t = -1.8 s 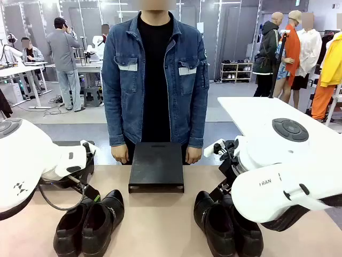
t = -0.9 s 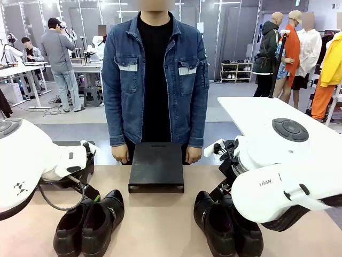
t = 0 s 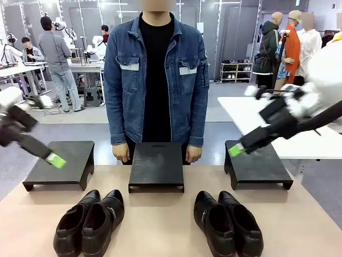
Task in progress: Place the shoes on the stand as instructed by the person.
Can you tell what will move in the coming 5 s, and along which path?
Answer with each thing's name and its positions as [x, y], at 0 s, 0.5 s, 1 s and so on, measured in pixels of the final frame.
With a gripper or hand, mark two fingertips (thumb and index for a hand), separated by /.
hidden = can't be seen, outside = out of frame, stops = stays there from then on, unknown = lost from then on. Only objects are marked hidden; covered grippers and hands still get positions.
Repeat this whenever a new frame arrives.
hand on the left: [129, 158]/[126, 162] [129, 157]/[126, 159] [130, 155]/[127, 157] [133, 153]/[130, 156] [122, 92]/[117, 89] [122, 56]/[113, 42] [137, 106]/[135, 111] [143, 125]/[142, 138] [147, 124]/[144, 137] [149, 123]/[146, 137] [151, 123]/[147, 136]
hand on the right: [186, 160]/[190, 162] [186, 158]/[189, 161] [186, 156]/[189, 159] [190, 156]/[193, 159] [191, 158]/[194, 161] [183, 156]/[186, 158] [186, 154]/[190, 157] [187, 157]/[190, 159] [190, 158]/[194, 161] [194, 158]/[198, 161] [196, 158]/[199, 161]
robot's left gripper: [64, 166]/[57, 161] outside outside outside outside outside outside outside outside [37, 151]/[9, 156] [80, 187]/[44, 190]
robot's right gripper: [244, 153]/[230, 154] [311, 159]/[321, 148] outside stops

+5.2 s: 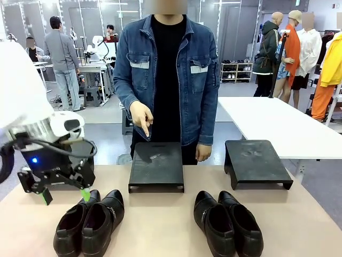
pair of black dress shoes: [89, 224] [89, 224] [89, 224] [89, 224] [89, 224] [87, 222] [85, 210] [97, 171] [123, 153] [129, 153] [132, 152]
hand on the left: [152, 123]/[148, 136] [151, 123]/[148, 136] [151, 123]/[148, 136] [150, 122]/[147, 136] [150, 122]/[147, 135] [151, 122]/[148, 135] [151, 121]/[148, 135] [152, 121]/[148, 134] [153, 119]/[150, 132] [154, 118]/[150, 131] [154, 116]/[151, 129]
robot's left gripper: [85, 197]/[50, 200] [93, 208]/[62, 210] [99, 210]/[71, 211] [99, 220]/[74, 219] [97, 227]/[79, 227] [87, 227]/[84, 227] [82, 212]/[79, 212] [96, 172]/[94, 172] [126, 154]/[124, 154] [129, 157]/[127, 157] [130, 159]/[127, 159]

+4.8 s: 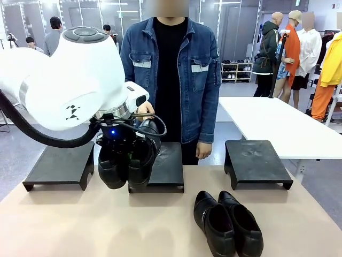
pair of black dress shoes: [129, 154] [138, 149] [147, 148] [154, 152] [156, 156] stops
hand on the left: [154, 117]/[151, 130] [155, 115]/[152, 127] outside outside outside [153, 111]/[150, 124] [153, 111]/[150, 124] outside outside [136, 148]/[133, 151] [136, 151]/[133, 155]
robot's left gripper: [129, 157]/[127, 157] [138, 154]/[136, 154] [147, 151]/[145, 151] [155, 153]/[153, 153] [157, 157]/[155, 157] [157, 159]/[155, 159] [162, 159]/[150, 159] [165, 155]/[148, 155] [167, 152]/[145, 152] stops

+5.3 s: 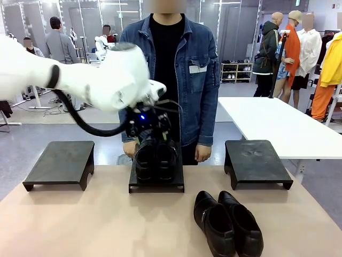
hand on the left: [136, 154]/[133, 157] [138, 152]/[135, 156] [140, 150]/[137, 154] [142, 148]/[138, 152] [135, 145]/[131, 149] [111, 115]/[106, 116] [90, 67]/[78, 63] [98, 126]/[78, 138] [98, 126]/[78, 138] [99, 125]/[79, 136] [102, 124]/[81, 134]
hand on the right: [196, 159]/[199, 162] [198, 158]/[201, 161] [200, 158]/[203, 161] [201, 158]/[204, 161] [194, 159]/[197, 162] [187, 160]/[189, 163] [183, 159]/[185, 162] [182, 158]/[185, 161] [182, 160]/[186, 163] [186, 162]/[190, 164] [193, 162]/[197, 164]
robot's left gripper: [165, 140]/[142, 143] [135, 129]/[114, 141] [78, 139]/[69, 156] [3, 162]/[13, 181] outside/[2, 186] outside/[2, 186] outside/[2, 186] outside/[2, 186] outside/[2, 186] [8, 152]/[18, 172] [94, 132]/[80, 153]

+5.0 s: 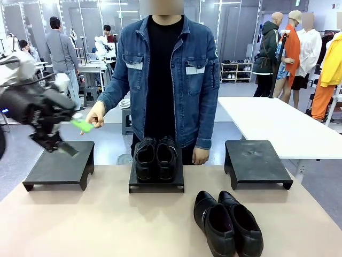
pair of black dress shoes: [229, 225] [229, 225] [229, 225] [229, 225] [229, 225] [229, 225] [229, 225] [229, 225] [228, 225] [226, 224] [218, 210]
robot's left gripper: [94, 132]/[80, 153] [166, 140]/[136, 153] [210, 160]/[175, 166] [235, 182]/[203, 186] [247, 194]/[217, 197] [245, 211]/[216, 212] [245, 220]/[216, 221] [234, 224]/[226, 224] [233, 228]/[227, 228] [231, 226]/[228, 226] [226, 209]/[224, 209]

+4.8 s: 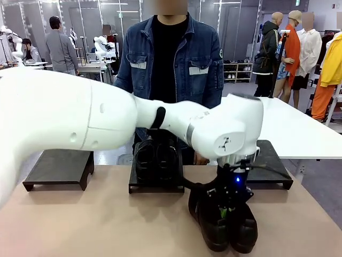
pair of black dress shoes: [223, 218] [211, 199] [159, 177] [106, 172] [59, 169] [42, 165] [42, 164] [46, 163] [51, 158] [56, 153] [58, 154]
hand on the left: outside [103, 123]/[82, 133] [103, 123]/[81, 133] [103, 122]/[82, 133] [104, 121]/[82, 132] [105, 121]/[83, 131] [106, 120]/[84, 131] [106, 118]/[85, 129] [105, 116]/[84, 126] stops
robot's left gripper: [228, 217]/[225, 217] [215, 198]/[213, 198] [162, 173]/[160, 172] [106, 167]/[104, 166] [48, 167]/[47, 166] [32, 164]/[30, 164] [38, 163]/[36, 163] [38, 166]/[36, 165] [42, 159]/[40, 159] [52, 152]/[50, 152] [54, 154]/[52, 154]

